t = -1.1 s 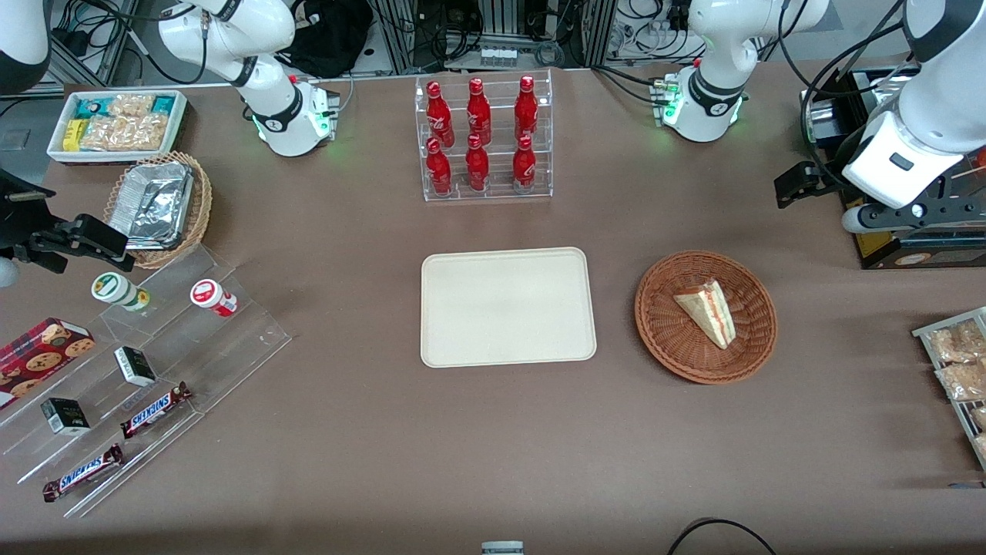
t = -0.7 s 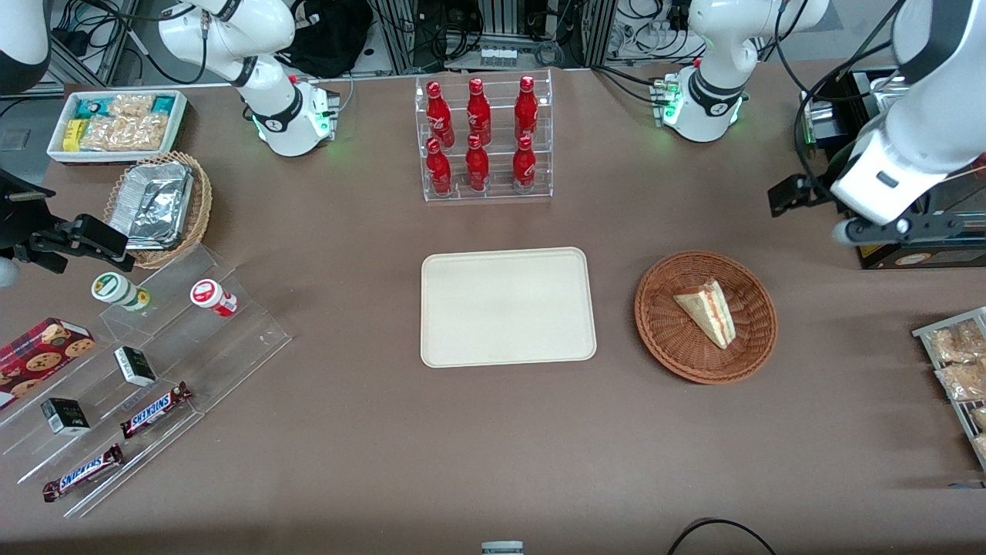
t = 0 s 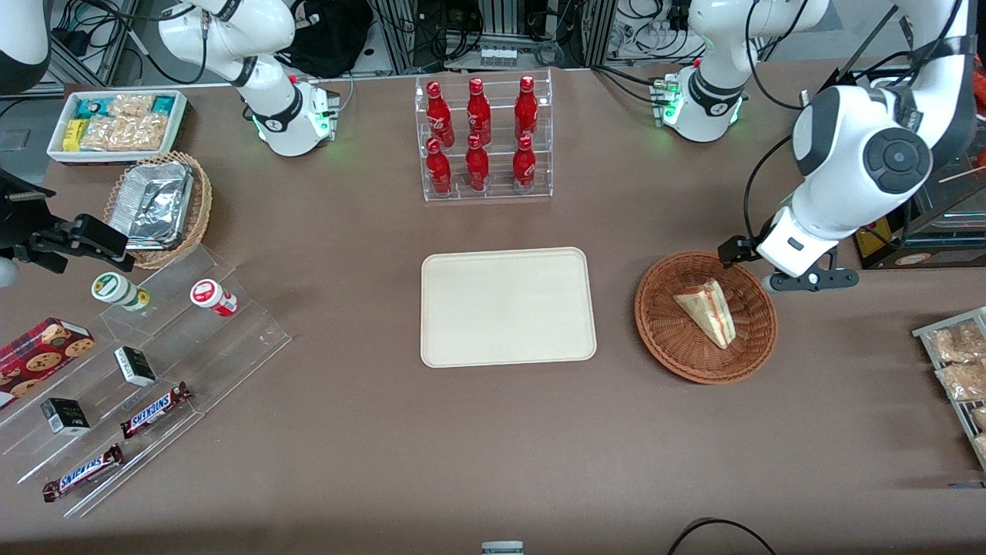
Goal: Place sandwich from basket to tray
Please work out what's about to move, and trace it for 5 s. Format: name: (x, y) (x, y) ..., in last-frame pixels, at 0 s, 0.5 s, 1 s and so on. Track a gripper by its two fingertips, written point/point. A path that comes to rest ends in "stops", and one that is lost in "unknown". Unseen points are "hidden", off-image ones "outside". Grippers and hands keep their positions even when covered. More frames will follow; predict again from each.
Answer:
triangular sandwich: (707, 311) (707, 311) (707, 311) (707, 311) (707, 309) (707, 307) (698, 306) (651, 307) (604, 309) (545, 314) (511, 313)
gripper: (728, 264)/(777, 261) (720, 278)/(764, 266) (708, 296)/(743, 272) (699, 305)/(729, 278) (693, 309)/(719, 286) (703, 301)/(710, 295) (705, 281)/(711, 278) (662, 277)/(668, 275) (598, 283)/(605, 282) (540, 291)/(547, 290) (504, 293)/(510, 292)

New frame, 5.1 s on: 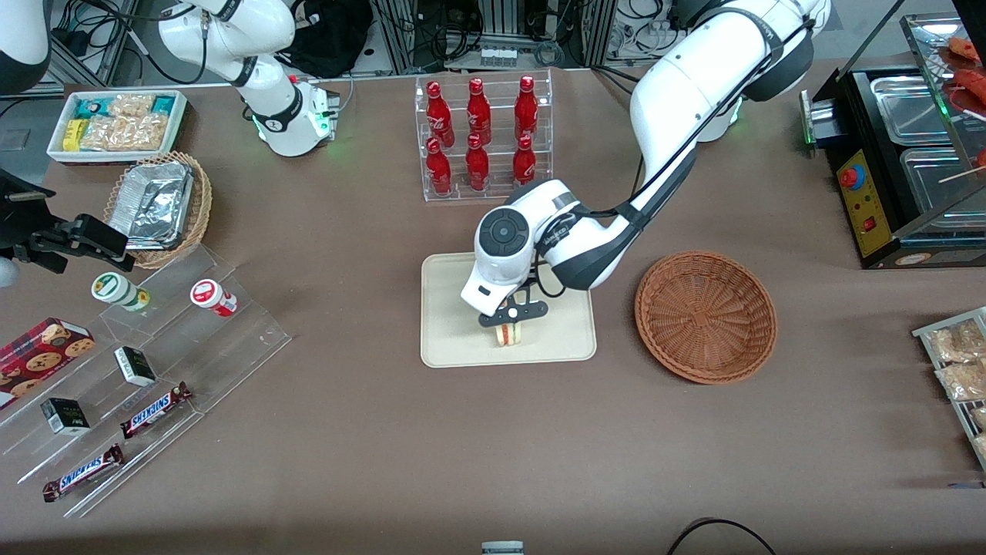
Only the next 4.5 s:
gripper: (502, 294)/(509, 293) (502, 295)/(509, 294) (498, 290)/(509, 288) (481, 293)/(521, 286) (505, 278)/(551, 267) (566, 297)/(614, 279) (645, 310)/(696, 293) (702, 269)/(757, 260) (768, 212)/(827, 211) (811, 184)/(876, 185)

